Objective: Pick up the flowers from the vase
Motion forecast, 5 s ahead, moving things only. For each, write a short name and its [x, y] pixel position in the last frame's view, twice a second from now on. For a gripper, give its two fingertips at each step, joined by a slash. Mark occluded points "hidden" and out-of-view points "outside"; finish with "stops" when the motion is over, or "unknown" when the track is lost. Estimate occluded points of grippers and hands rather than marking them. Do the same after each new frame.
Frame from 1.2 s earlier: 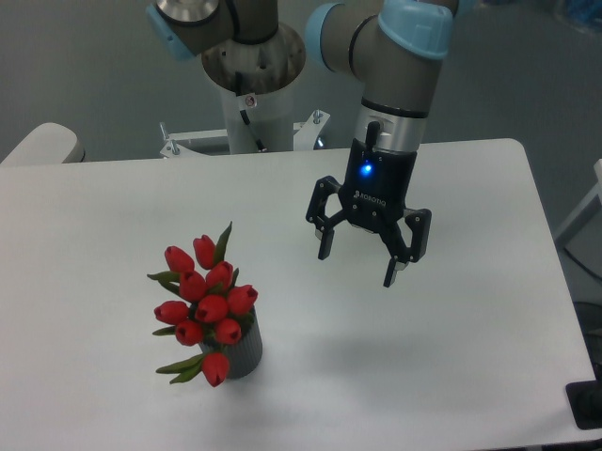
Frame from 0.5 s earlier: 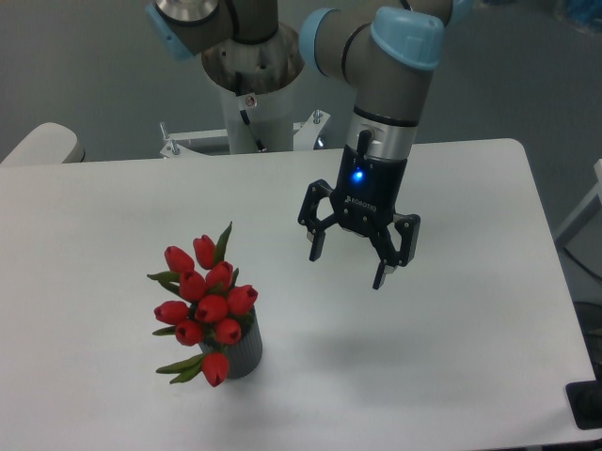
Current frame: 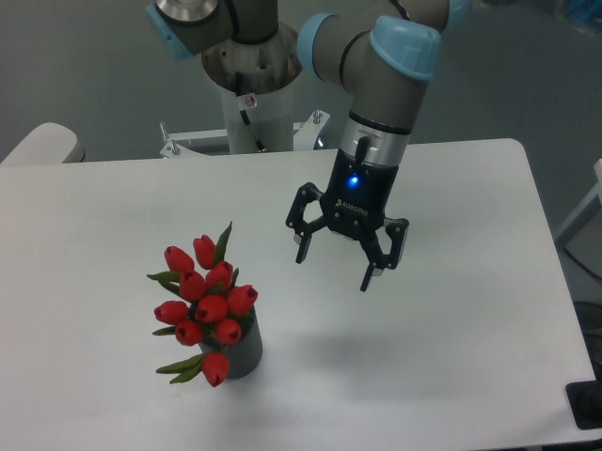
red tulip bouquet: [205, 305] [205, 305] [205, 305] [205, 305] [205, 305] [204, 310] [206, 312] [214, 296] [226, 268] [266, 251] [322, 239]
gripper: [364, 287]/[304, 262] [322, 289]/[269, 259] [279, 298]/[229, 262] [257, 316]/[212, 277] [240, 332]/[197, 291] [226, 332]/[203, 309] [221, 332]/[205, 316] [227, 318]/[210, 302] [232, 296]/[212, 279] [236, 279]/[213, 262] [283, 265]/[254, 248]

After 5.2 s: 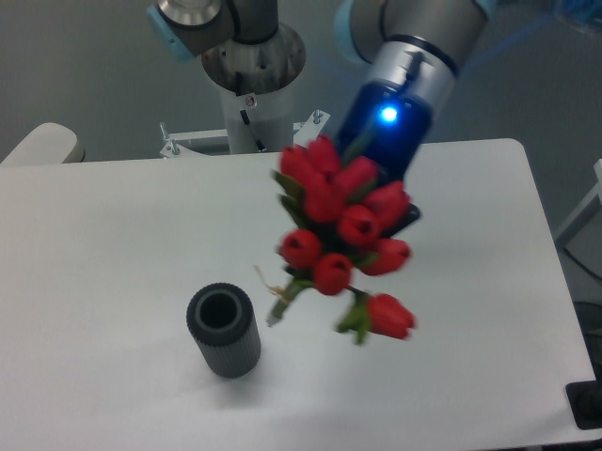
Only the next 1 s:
red tulip bouquet: [340, 235] [444, 281] [482, 284]
gripper: [323, 277]/[293, 261] [428, 321]/[398, 308] [463, 324]/[434, 313]

